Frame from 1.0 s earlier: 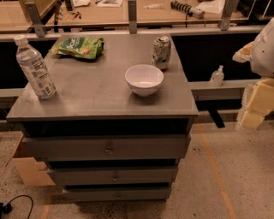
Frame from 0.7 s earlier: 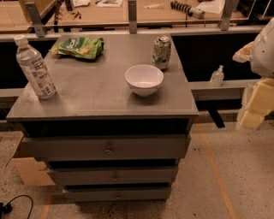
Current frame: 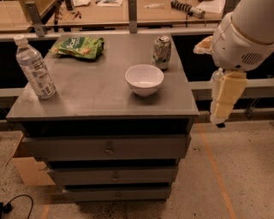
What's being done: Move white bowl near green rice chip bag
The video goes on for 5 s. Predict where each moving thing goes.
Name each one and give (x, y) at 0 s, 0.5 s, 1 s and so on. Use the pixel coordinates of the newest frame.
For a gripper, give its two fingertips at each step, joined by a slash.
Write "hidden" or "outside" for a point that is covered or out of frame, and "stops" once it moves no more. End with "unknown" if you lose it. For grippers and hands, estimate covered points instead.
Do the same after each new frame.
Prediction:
white bowl: (144, 80) (144, 80) (144, 80) (144, 80) (136, 79) (124, 78) (113, 77) (102, 70) (91, 63) (86, 54) (90, 53)
robot gripper: (194, 50)/(214, 122) (163, 58)/(191, 118) (143, 63)/(174, 116) (137, 67)/(160, 109) (131, 70)/(147, 102) (125, 73)/(136, 93) (119, 77)/(124, 85) (108, 71)/(113, 78) (97, 64)/(101, 72) (93, 55)/(97, 63) (96, 54)/(100, 62)

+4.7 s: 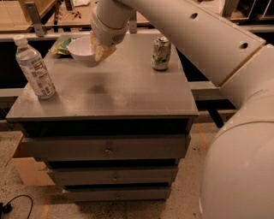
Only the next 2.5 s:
white bowl: (87, 52) (91, 54) (98, 55) (105, 56) (107, 56) (107, 56)
robot gripper: (93, 53)/(98, 61) (97, 55)/(101, 63) (104, 58)/(107, 65) (109, 60)/(112, 67) (111, 59)/(114, 66) (107, 45)/(121, 76)

